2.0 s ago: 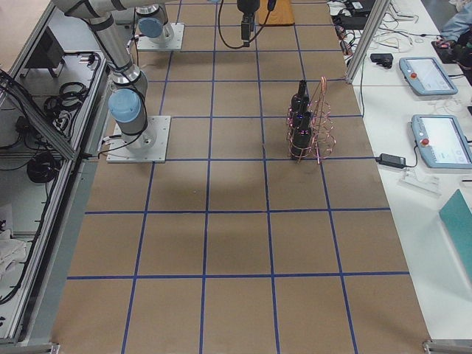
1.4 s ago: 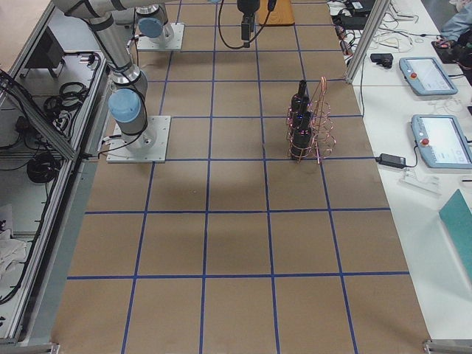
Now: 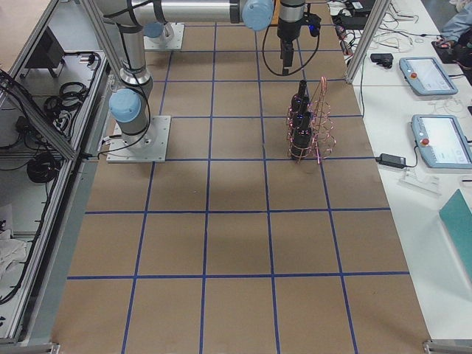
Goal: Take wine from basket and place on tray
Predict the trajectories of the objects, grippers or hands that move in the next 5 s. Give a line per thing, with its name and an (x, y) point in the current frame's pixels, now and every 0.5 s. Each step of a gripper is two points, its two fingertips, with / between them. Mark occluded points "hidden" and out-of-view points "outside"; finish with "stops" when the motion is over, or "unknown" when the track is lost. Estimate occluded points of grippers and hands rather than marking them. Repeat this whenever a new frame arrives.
dark wine bottle: (301, 121) (301, 121) (301, 121) (301, 121) (301, 121) (301, 120) (300, 106) (280, 90) (260, 73) (250, 61) (242, 50)
robot's right gripper: (283, 59)/(284, 73) (300, 83)/(304, 98) (302, 93)/(306, 107) (302, 99)/(306, 112) (304, 106)/(305, 112) (304, 104)/(306, 109) (302, 86)/(304, 91) (283, 65)/(284, 70) (262, 50)/(261, 55) (247, 38)/(246, 42) (236, 29)/(234, 32)

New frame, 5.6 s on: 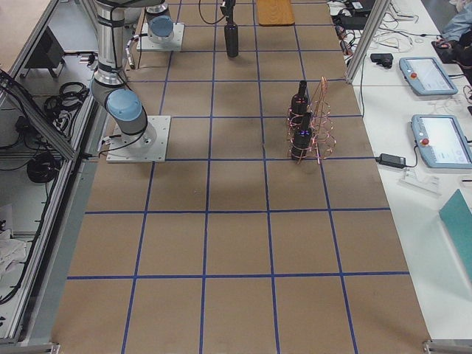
dark wine bottle: (232, 37) (233, 37) (234, 37) (235, 37) (235, 37) (235, 37) (235, 37) (235, 37) (235, 37) (235, 37) (242, 29)
robot's left gripper: outside outside outside outside outside outside outside/(243, 0) (242, 5)/(239, 15) (240, 13)/(237, 22) (237, 15)/(235, 22) (237, 17)/(236, 20)
robot's right gripper: (232, 18)/(229, 22) (232, 18)/(230, 22) (233, 19)/(230, 23) (236, 15)/(230, 22) (244, 9)/(239, 20) (256, 17)/(254, 29) (247, 27)/(248, 41) stops

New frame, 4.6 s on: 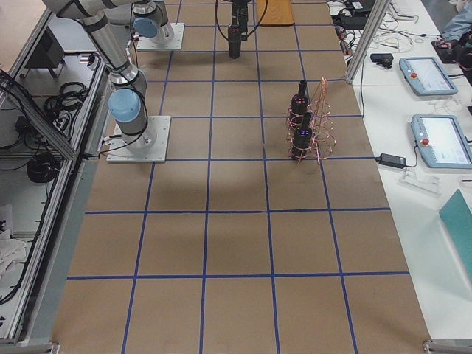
dark wine bottle: (235, 37) (244, 26) (254, 16) (265, 3) (272, 1) (278, 0) stops
robot's left gripper: (236, 15)/(234, 22) (238, 15)/(237, 18) outside outside outside outside outside outside outside outside outside

